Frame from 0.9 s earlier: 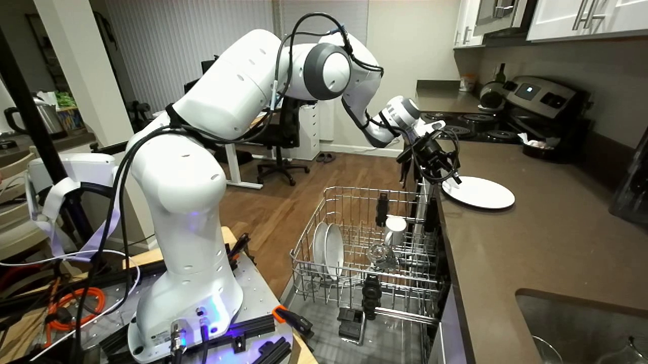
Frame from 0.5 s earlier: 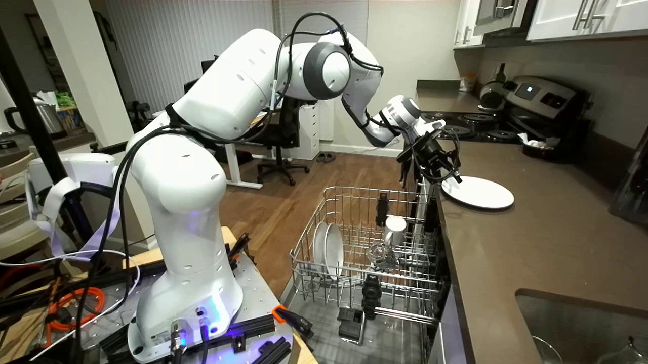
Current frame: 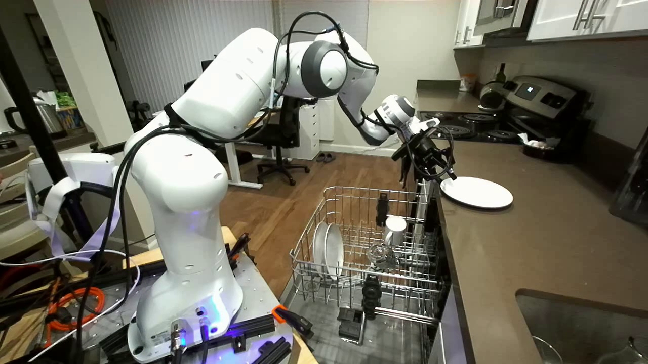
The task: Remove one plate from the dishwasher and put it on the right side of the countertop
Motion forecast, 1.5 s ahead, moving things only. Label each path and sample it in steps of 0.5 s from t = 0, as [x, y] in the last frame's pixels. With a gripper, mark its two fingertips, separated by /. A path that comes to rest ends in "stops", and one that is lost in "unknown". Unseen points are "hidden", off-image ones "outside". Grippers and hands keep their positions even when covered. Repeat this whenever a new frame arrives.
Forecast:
gripper: [455, 180]/[445, 186] [448, 176]/[437, 183] [420, 170]/[409, 174] [387, 156]/[367, 157]

